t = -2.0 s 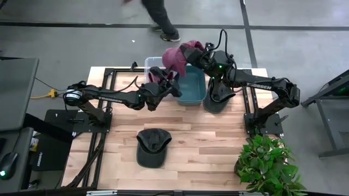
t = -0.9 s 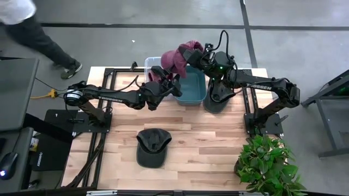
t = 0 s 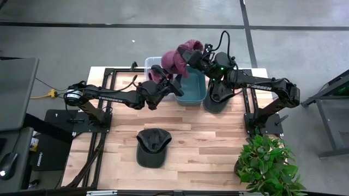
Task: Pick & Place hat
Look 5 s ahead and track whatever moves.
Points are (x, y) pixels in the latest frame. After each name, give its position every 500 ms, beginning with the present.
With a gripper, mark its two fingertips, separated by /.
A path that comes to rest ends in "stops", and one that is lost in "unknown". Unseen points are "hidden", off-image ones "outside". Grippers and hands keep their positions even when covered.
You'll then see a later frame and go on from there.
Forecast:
maroon cap: (181, 57) (178, 57) (175, 56) (178, 60) (176, 61) (175, 59) (171, 48) (162, 36) (163, 45) (161, 55) (159, 63)
robot's left gripper: (177, 63)/(183, 70) (174, 62)/(181, 69) (168, 61)/(173, 65) (169, 65)/(169, 65) (168, 64)/(168, 64) (166, 59)/(166, 59) (162, 49)/(162, 49) (145, 39)/(145, 39) (147, 47)/(147, 47) (147, 55)/(147, 55) (152, 65)/(152, 65)
robot's right gripper: (179, 49)/(179, 49) (177, 51)/(177, 51) (175, 54)/(175, 54) (174, 57)/(174, 57) (172, 69)/(172, 68) (175, 70)/(176, 68) (178, 77)/(180, 74) (181, 84)/(184, 80) (183, 85)/(185, 80) (192, 76)/(194, 71) (193, 75)/(195, 70)

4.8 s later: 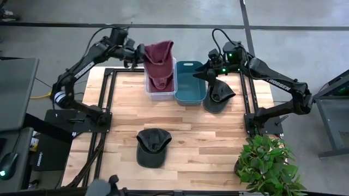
maroon cap: (159, 59) (159, 68) (160, 75) (160, 76) stops
robot's left gripper: (149, 61)/(149, 61) (153, 68)/(153, 68) (150, 73)/(150, 73) (150, 73)/(154, 72) (147, 68)/(153, 67) (152, 61)/(153, 61) (154, 67)/(154, 67) (152, 70)/(152, 70) (155, 64)/(155, 64) (165, 60)/(165, 60) (177, 65)/(177, 65)
robot's right gripper: (193, 75)/(195, 70) (193, 75)/(195, 71) (193, 74)/(195, 69) (193, 74)/(195, 69) (192, 76)/(194, 71) (192, 75)/(195, 70) (192, 74)/(195, 69) (192, 74)/(195, 69) (192, 74)/(195, 69) (197, 70)/(199, 64) (223, 70)/(229, 66)

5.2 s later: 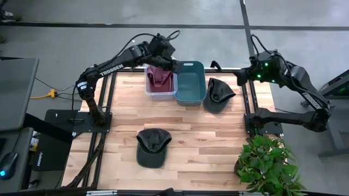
robot's left gripper: (181, 68)/(181, 68) (189, 74)/(189, 74) (193, 81)/(193, 81) (189, 82)/(189, 82) (188, 81)/(188, 81) (188, 81)/(188, 81) (185, 84)/(185, 84) stops
robot's right gripper: (233, 73)/(240, 70) (238, 79)/(246, 77) (227, 82)/(235, 81) (231, 84)/(239, 82) (234, 90)/(240, 85) (217, 82)/(226, 80) (210, 81)/(219, 82) (208, 78)/(217, 80) (209, 81)/(218, 82) stops

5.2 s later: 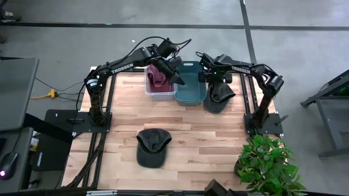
black cap: (218, 96) (219, 97) (219, 97) (218, 96) (220, 95) (222, 86) (220, 71) (208, 65) (202, 70) (197, 75) (193, 80)
robot's left gripper: (184, 84)/(184, 84) (184, 84)/(184, 84) (184, 80)/(184, 80) (183, 79)/(183, 79) (183, 80)/(183, 80) (182, 80)/(182, 80) (179, 73)/(179, 73) (165, 69)/(165, 69) (157, 65)/(157, 65) (155, 66)/(155, 66) (154, 66)/(154, 66)
robot's right gripper: (211, 83)/(215, 83) (213, 85)/(214, 85) (215, 83)/(215, 83) (219, 82)/(219, 82) (221, 82)/(221, 82) (221, 76)/(221, 76) (222, 60)/(223, 60) (207, 55)/(207, 55) (194, 55)/(194, 55) (189, 63)/(189, 63) (192, 70)/(193, 70)

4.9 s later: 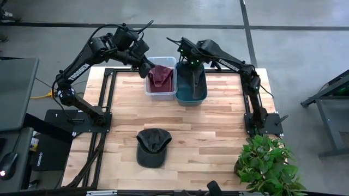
black cap: (193, 79) (194, 82) (195, 84) (197, 86) (197, 88) stops
teal plastic bin: (191, 84) (194, 85) (196, 86) stops
robot's left gripper: (154, 66)/(154, 66) (154, 66)/(154, 66) (154, 67)/(154, 67) (154, 67)/(154, 67) (154, 67)/(154, 67) (154, 67)/(154, 67) (154, 67)/(154, 67) (150, 71)/(150, 71) (144, 88)/(144, 88) (143, 117)/(143, 117) (141, 130)/(141, 130)
robot's right gripper: (191, 69)/(191, 69) (193, 73)/(193, 73) (192, 81)/(194, 80) (192, 75)/(194, 74) (195, 78)/(195, 78) (190, 86)/(190, 86) (195, 86)/(195, 86) (196, 81)/(196, 81) (190, 101)/(190, 101) (193, 121)/(193, 121) (195, 125)/(195, 125)

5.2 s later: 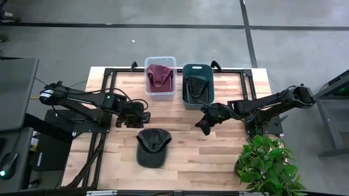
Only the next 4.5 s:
black cap: (153, 148) (153, 148) (153, 148) (153, 148) (154, 148) (155, 148) (158, 147) (166, 135) (170, 120) (171, 112)
robot's left gripper: (141, 128)/(143, 128) (131, 132)/(140, 130) (135, 136)/(143, 133) (138, 140)/(146, 137) (141, 141)/(145, 140) (144, 140)/(144, 140) (150, 139)/(150, 139) (158, 131)/(158, 131) (162, 113)/(162, 113) (163, 106)/(163, 106)
robot's right gripper: (195, 126)/(195, 126) (195, 126)/(195, 126) (195, 126)/(195, 126) (195, 126)/(195, 126) (195, 127)/(195, 127) (195, 127)/(195, 127) (195, 128)/(195, 128) (196, 121)/(196, 121) (193, 115)/(193, 114) (190, 110)/(192, 106)

